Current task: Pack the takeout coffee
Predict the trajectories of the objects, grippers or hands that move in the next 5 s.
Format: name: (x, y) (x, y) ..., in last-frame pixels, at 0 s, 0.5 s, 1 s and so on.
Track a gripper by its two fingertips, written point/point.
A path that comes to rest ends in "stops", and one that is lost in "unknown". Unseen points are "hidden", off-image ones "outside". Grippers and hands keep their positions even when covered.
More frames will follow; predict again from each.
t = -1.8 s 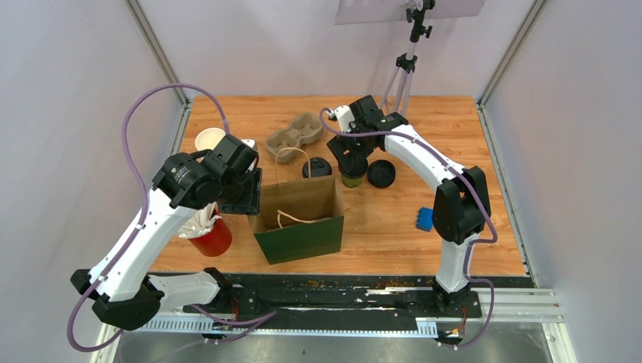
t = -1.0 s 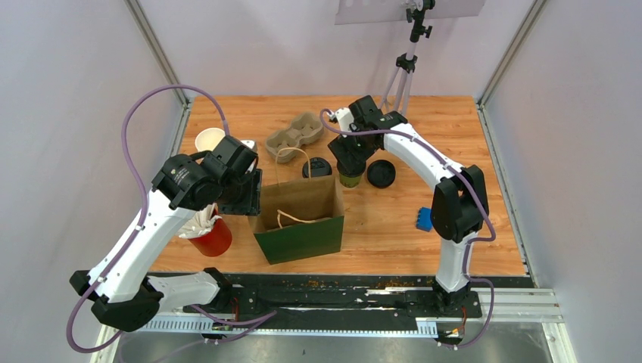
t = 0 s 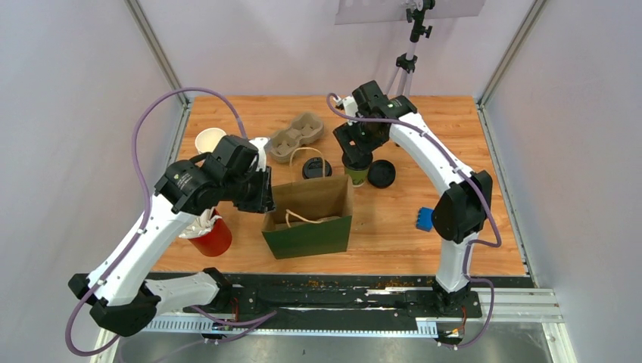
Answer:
green paper bag: (309, 218) (326, 212) (339, 209) (339, 209) (343, 209) (355, 214) (351, 225) (353, 223) (354, 221) (353, 224) (355, 232)
green coffee cup with black lid: (357, 168) (385, 161) (399, 157) (372, 168) (355, 186) (350, 194) hidden hidden hidden hidden hidden
robot's left gripper: (270, 207)/(274, 208) (300, 188)/(306, 189) (282, 188)/(304, 191) (280, 186)/(301, 190) (302, 185)/(310, 187) (322, 179)/(327, 180) (297, 201)/(315, 209) (314, 201)/(315, 202) (324, 190)/(324, 190) (312, 194)/(322, 204) (308, 209)/(316, 215)
robot's right gripper: (351, 161)/(370, 149) (388, 154)/(414, 143) (406, 154)/(434, 142) (379, 171)/(398, 153) (359, 191)/(376, 169) (352, 210)/(365, 184) (348, 240)/(357, 209) (344, 242)/(355, 211) (348, 233)/(359, 204) (353, 242)/(361, 212) (357, 253)/(364, 223)

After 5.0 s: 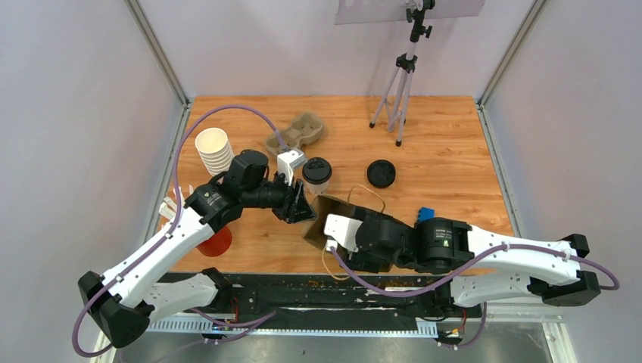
green paper bag: (355, 232) (361, 213) stops
robot's left gripper: (309, 209)/(316, 215) (324, 196)/(324, 196) (314, 199)/(323, 209) (305, 211)/(316, 222) (315, 215)/(315, 216) (316, 221)/(316, 221) stops
robot's right gripper: (357, 253)/(364, 223) (365, 234)/(374, 206) (364, 241)/(372, 213) (359, 239)/(367, 211) (355, 237)/(361, 209) (354, 239)/(356, 211) (356, 236)/(358, 209) (355, 235)/(356, 208) (354, 234)/(355, 207) (358, 233)/(359, 206) (363, 235)/(363, 208)

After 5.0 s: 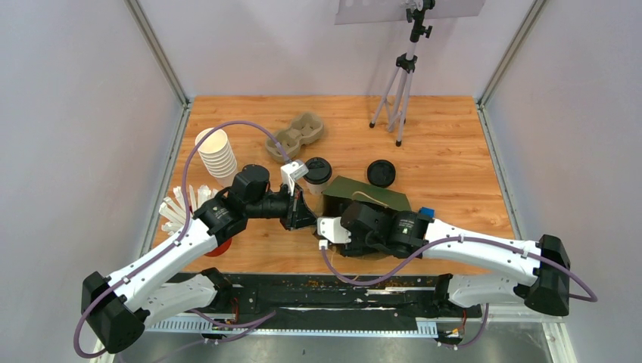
robot's right gripper: (363, 235)/(363, 208) (366, 231)/(366, 204) (373, 235)/(373, 207) (375, 235)/(373, 208) (376, 232)/(374, 205) (373, 228)/(371, 201) (375, 230)/(372, 204) (377, 227)/(375, 202) stops

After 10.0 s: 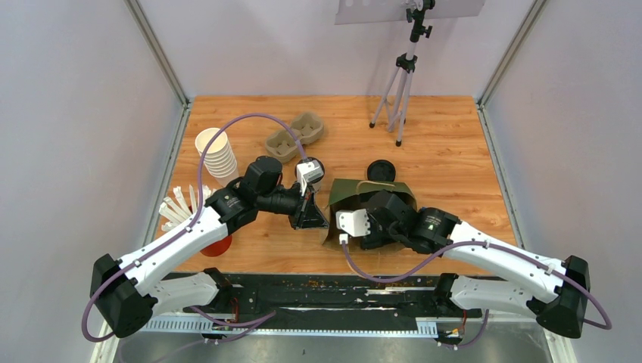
green paper bag: (369, 216) (370, 217) (371, 218) (371, 216) (371, 215) (371, 215) (369, 214) (368, 214) (366, 219) (362, 225) (353, 236)
green coffee cup with black lid: hidden hidden hidden hidden hidden hidden hidden hidden (376, 218) (376, 223) (375, 235)
robot's left gripper: (329, 225)/(329, 225) (329, 225)/(329, 225) (329, 226)/(329, 226) (329, 226)/(329, 226) (330, 227)/(330, 227) (330, 227)/(330, 227) (330, 226)/(330, 226) (330, 225)/(330, 225) (326, 228)/(326, 228) (320, 234)/(320, 234) (309, 242)/(309, 242)
robot's right gripper: (379, 225)/(377, 195) (375, 223)/(374, 207) (377, 221)/(377, 211) (379, 220)/(380, 210) (381, 217)/(382, 208) (382, 217)/(382, 207) (380, 220)/(382, 204) (372, 226)/(375, 203) (362, 224)/(365, 194) (332, 169)/(347, 134) (313, 153)/(333, 129)

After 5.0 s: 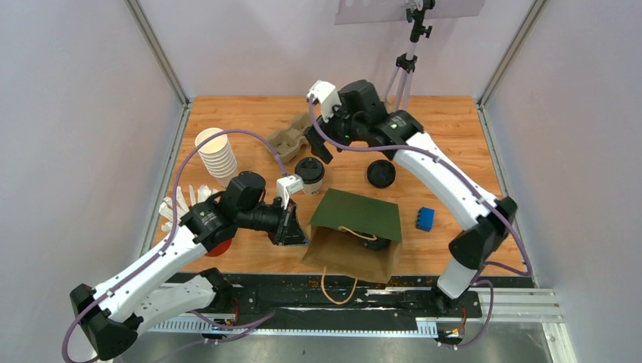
robot's right gripper: (314, 151)/(334, 127) (308, 172)/(324, 150) (299, 182)/(313, 159) (300, 180)/(315, 157) (304, 178)/(319, 156) stops

